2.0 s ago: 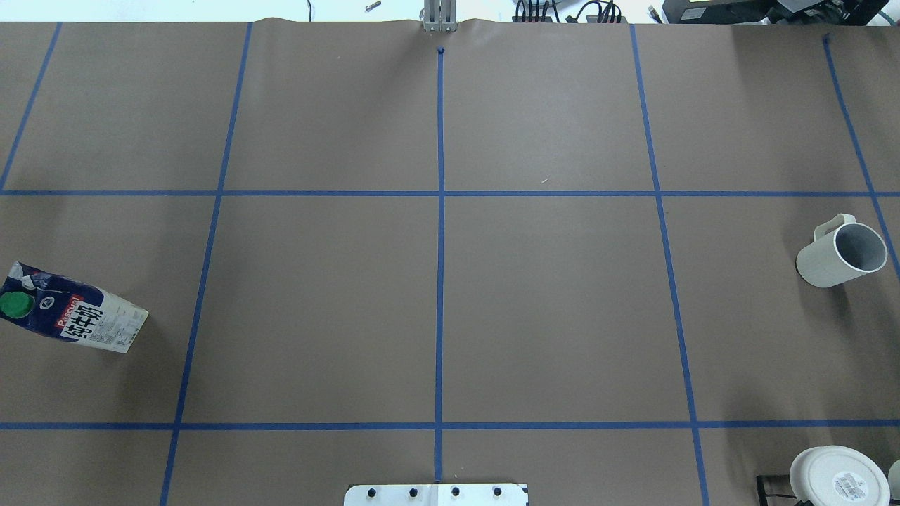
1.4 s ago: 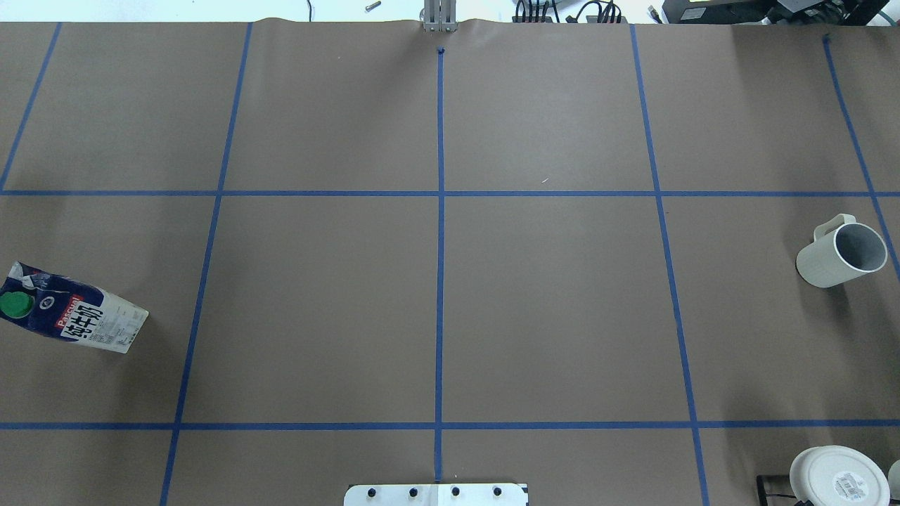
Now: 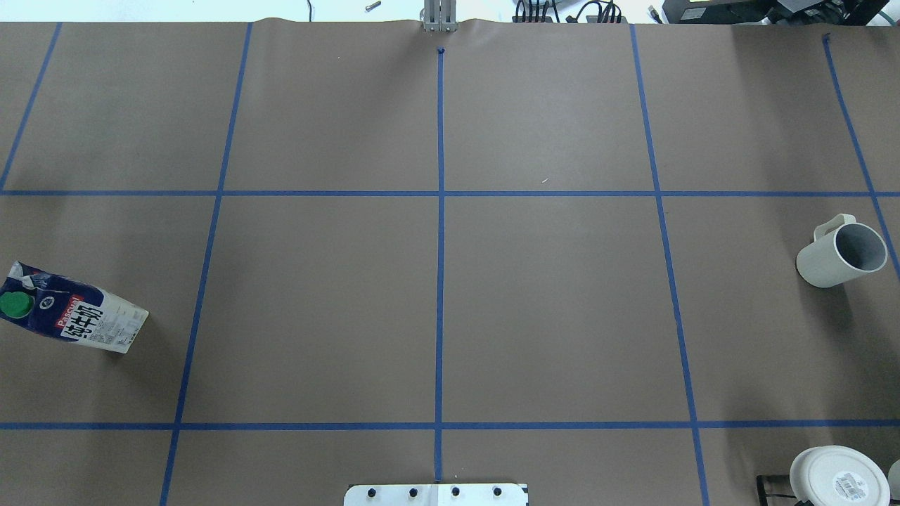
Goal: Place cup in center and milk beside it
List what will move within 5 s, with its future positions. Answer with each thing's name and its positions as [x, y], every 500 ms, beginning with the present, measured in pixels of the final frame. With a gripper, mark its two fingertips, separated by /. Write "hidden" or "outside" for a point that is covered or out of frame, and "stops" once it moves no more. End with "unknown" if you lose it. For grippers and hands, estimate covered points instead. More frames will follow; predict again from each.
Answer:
white mug: [841, 253] [841, 253] [841, 253] [836, 248] [801, 224] [690, 181] [572, 162] [488, 170] [467, 190] stops
robot's right gripper: outside [867, 236]/outside [865, 259]/outside [865, 255]/[882, 253] [841, 223]/[843, 222] [703, 166]/[705, 165] [556, 143]/[558, 142] [503, 163]/[505, 162] [487, 178]/[489, 177] [464, 170]/[486, 162] [493, 125]/[545, 119]

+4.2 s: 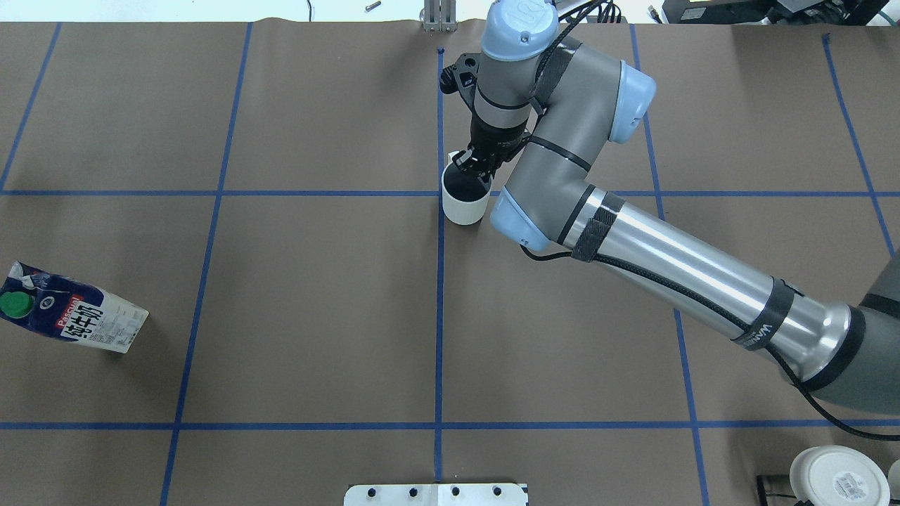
blue and white milk carton: [72, 309] [72, 309] [72, 309] [72, 309] [72, 309] [72, 309] [72, 309] [72, 309] [72, 309] [74, 308] [125, 240]
robot's left gripper: outside outside outside outside outside/[32, 268] outside/[58, 287] [6, 271]/[65, 291] [13, 273]/[70, 293] [28, 281]/[79, 300] [41, 287]/[70, 297] [91, 215]/[124, 221]
robot's right gripper: [483, 177]/[487, 175] [459, 152]/[495, 143] [555, 115]/[607, 112] [691, 87]/[744, 93] [723, 100]/[777, 106] [725, 104]/[779, 110] [722, 108]/[776, 114] [720, 111]/[773, 116] [715, 114]/[769, 119] stops

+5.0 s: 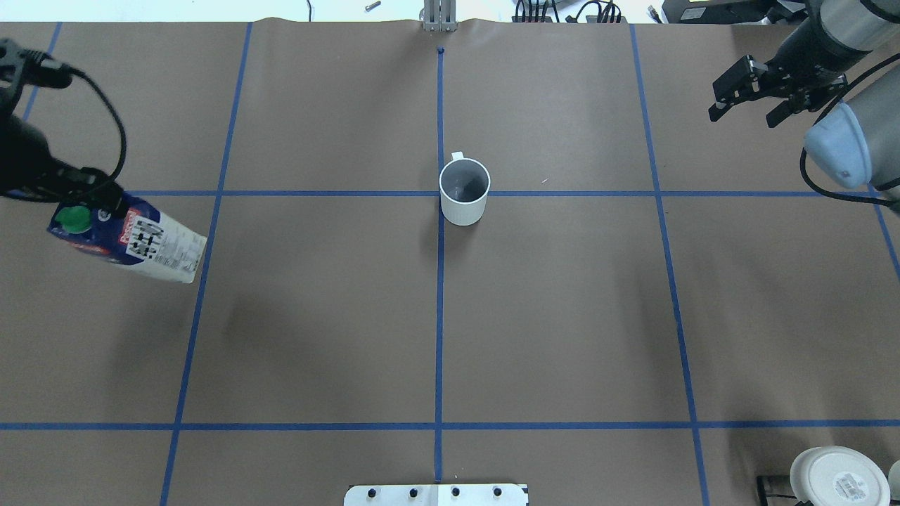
blue and white milk carton: [128, 236] [229, 200] [330, 164] [404, 144] [405, 159] [401, 166] stops
robot's left gripper: [97, 207]/[131, 214] [216, 109]/[249, 110] [353, 91]/[382, 88] [388, 127]/[416, 125] [391, 142]/[419, 141] [372, 144]/[425, 142] [307, 111]/[371, 112] [118, 119]/[187, 118] [12, 145]/[76, 138] outside outside
robot's right gripper: [713, 117]/[766, 122] [713, 118]/[766, 123] [713, 118]/[766, 122] [713, 118]/[766, 123] [714, 120]/[767, 124] [713, 120]/[766, 124] [721, 122]/[774, 127] [749, 126]/[802, 128] [847, 115]/outside outside outside

